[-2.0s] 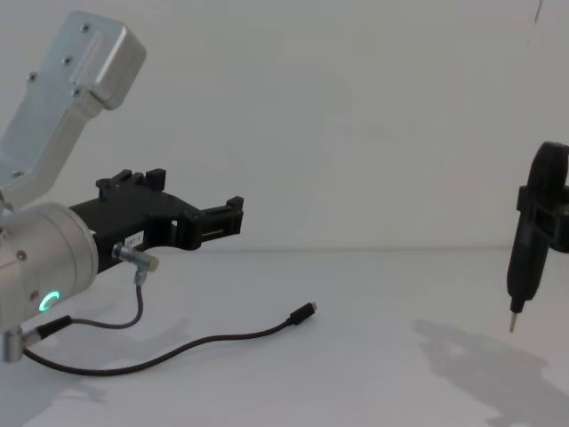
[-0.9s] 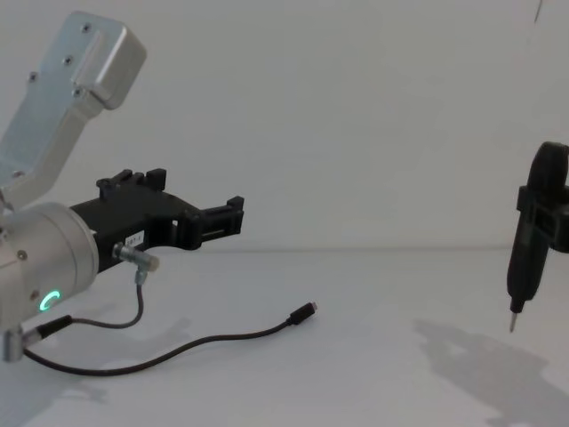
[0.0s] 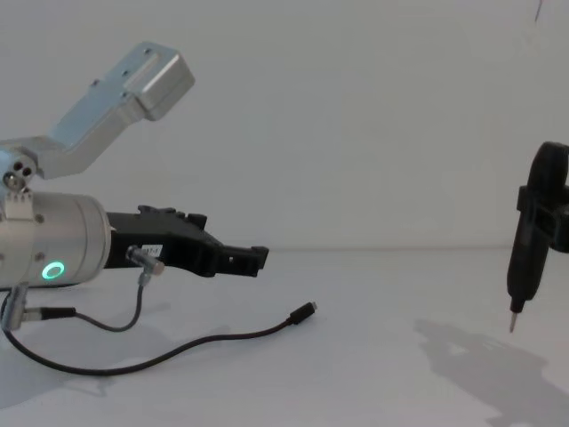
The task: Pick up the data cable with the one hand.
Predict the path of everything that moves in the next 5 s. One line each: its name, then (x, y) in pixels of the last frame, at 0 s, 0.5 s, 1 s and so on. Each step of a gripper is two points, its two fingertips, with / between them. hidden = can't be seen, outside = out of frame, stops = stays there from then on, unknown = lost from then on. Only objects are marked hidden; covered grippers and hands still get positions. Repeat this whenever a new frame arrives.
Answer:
black data cable: (142, 356) (142, 356) (142, 356) (142, 356) (142, 356) (142, 356) (142, 356) (142, 356) (138, 356) (127, 359) (134, 350)
black voltage tester pen: (535, 228) (535, 228) (535, 228) (535, 228) (535, 228) (535, 228) (535, 228) (535, 228) (535, 228) (535, 228) (535, 211)
left gripper: (260, 262)/(198, 225) (268, 279)/(214, 249) (267, 292)/(218, 264) (255, 309)/(206, 283) (246, 328)/(196, 302) (242, 335)/(193, 308) (238, 341)/(191, 314) (233, 342)/(194, 317) (222, 337)/(200, 323) (213, 334)/(206, 328) (221, 325)/(214, 319)
right gripper: (525, 200)/(542, 196) (525, 200)/(542, 196) (525, 200)/(542, 196) (525, 200)/(542, 196) (525, 200)/(542, 196) (525, 200)/(542, 196) (525, 200)/(542, 196) (525, 200)/(542, 196) (525, 200)/(542, 196) (525, 200)/(542, 196) (525, 183)/(542, 179)

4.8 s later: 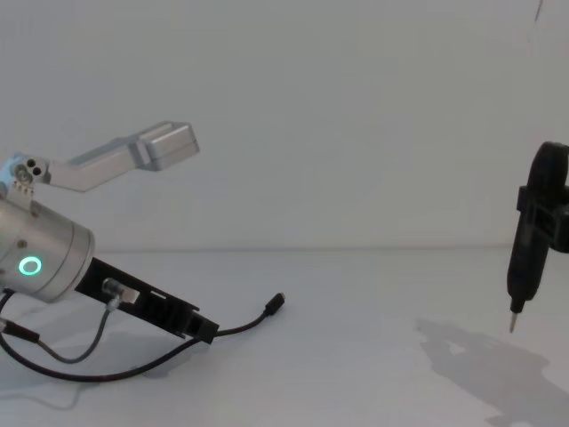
black data cable: (127, 359) (144, 337) (160, 315) (178, 291) (192, 271) (194, 269) stops
black voltage tester pen: (535, 228) (535, 185) (534, 143) (504, 132) (479, 121) (476, 108) (473, 94) (471, 87) (470, 87) (469, 91) (469, 95)
left gripper: (213, 334)/(206, 328) (233, 312)/(227, 305) (252, 290)/(247, 281) (269, 265)/(264, 256) (282, 245)/(279, 235) (283, 243)/(280, 233) stops
right gripper: (525, 200)/(542, 196) (525, 157)/(543, 154) (526, 115)/(543, 113) (497, 102)/(513, 102) (473, 89)/(488, 90) (472, 74)/(486, 75) (471, 59)/(485, 60) (470, 50)/(484, 52) (469, 50)/(483, 52) (468, 55)/(482, 57) (468, 60)/(482, 61)

